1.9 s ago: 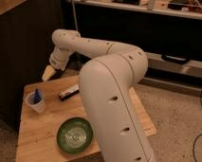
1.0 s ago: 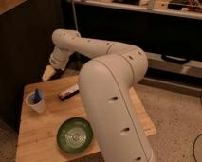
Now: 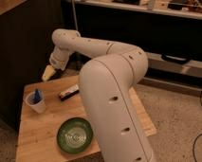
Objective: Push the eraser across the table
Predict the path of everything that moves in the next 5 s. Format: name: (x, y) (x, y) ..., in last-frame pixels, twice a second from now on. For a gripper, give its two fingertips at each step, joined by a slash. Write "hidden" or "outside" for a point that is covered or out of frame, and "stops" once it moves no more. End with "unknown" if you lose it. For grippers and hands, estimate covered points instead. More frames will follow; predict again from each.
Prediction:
black and white eraser: (69, 93) (69, 93) (69, 93) (69, 93) (69, 93) (69, 93) (69, 93) (71, 94) (72, 95) stops
robot's right gripper: (60, 70)/(45, 81) (64, 67)/(52, 77) (64, 73)/(58, 78) (60, 74)/(59, 75) (63, 84)/(62, 85) (63, 88)/(62, 89) (65, 87)/(64, 88) (64, 89)/(63, 90) (67, 91)/(67, 92) (70, 94)/(69, 95) (66, 88)/(65, 88)

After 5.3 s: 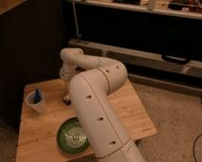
black and white eraser: (73, 96) (73, 96) (74, 97) (78, 100) (86, 107) (88, 108) stops
robot's right gripper: (64, 87)/(63, 88) (67, 91)/(66, 92) (69, 94)/(68, 94) (74, 97)/(73, 98) (83, 104)/(83, 104) (89, 112)/(89, 113) (90, 109)/(89, 110) (85, 103)/(84, 104) (85, 104)/(84, 104) (82, 102)/(81, 102) (84, 104)/(83, 105)

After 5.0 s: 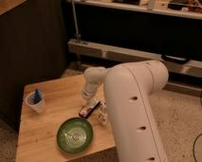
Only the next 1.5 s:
black and white eraser: (90, 108) (96, 115) (101, 120) (101, 120)
white patterned can: (104, 114) (104, 115) (108, 120) (108, 120)
orange carrot: (112, 105) (113, 106) (117, 108) (117, 108)
robot's right gripper: (84, 104)/(83, 105) (90, 111)/(90, 111) (96, 117)/(95, 118) (97, 116)/(95, 117)

